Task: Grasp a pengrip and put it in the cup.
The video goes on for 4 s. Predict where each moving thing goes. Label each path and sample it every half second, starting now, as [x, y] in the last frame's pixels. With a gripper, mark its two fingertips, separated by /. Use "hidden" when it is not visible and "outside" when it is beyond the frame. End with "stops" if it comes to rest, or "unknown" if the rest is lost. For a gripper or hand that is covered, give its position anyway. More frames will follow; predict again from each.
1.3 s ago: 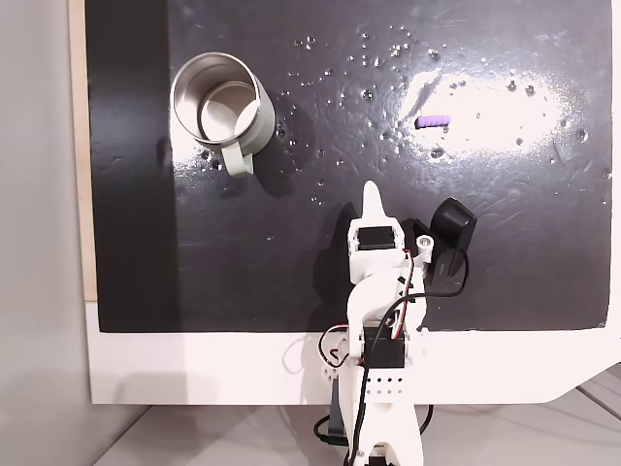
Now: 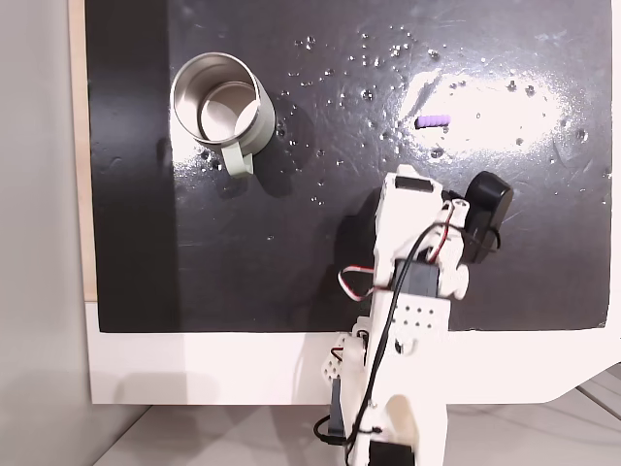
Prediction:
gripper: [402, 180]/[402, 180] [401, 157]/[403, 154] [435, 143]/[448, 109] [437, 131]/[448, 95] [427, 141]/[431, 120] [443, 136]/[444, 135] [387, 144]/[387, 143] [270, 130]/[270, 129] [220, 92]/[219, 91]

